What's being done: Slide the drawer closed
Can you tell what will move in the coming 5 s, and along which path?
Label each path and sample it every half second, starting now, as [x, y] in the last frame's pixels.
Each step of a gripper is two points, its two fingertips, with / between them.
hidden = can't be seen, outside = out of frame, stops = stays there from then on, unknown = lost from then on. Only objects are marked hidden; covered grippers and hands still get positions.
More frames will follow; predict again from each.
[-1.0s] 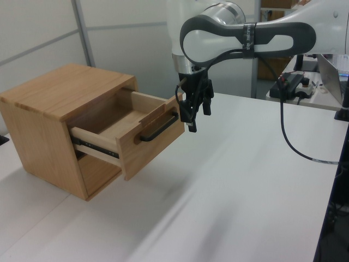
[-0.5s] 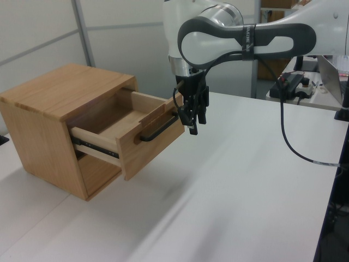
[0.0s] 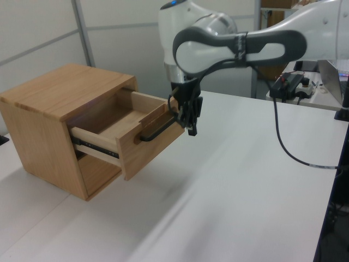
wooden drawer with black handle: [130, 130] [130, 130] [120, 126] [111, 122] [104, 118] stops
gripper: [193, 134]/[192, 135] [178, 145]/[178, 145] [160, 139]/[160, 139] [136, 131]/[136, 131] [123, 118]/[123, 118] [118, 119]/[118, 119] [127, 124]/[127, 124] [156, 123]/[156, 123] [185, 113]/[179, 119] [195, 109]/[183, 122] [215, 102]/[201, 116]

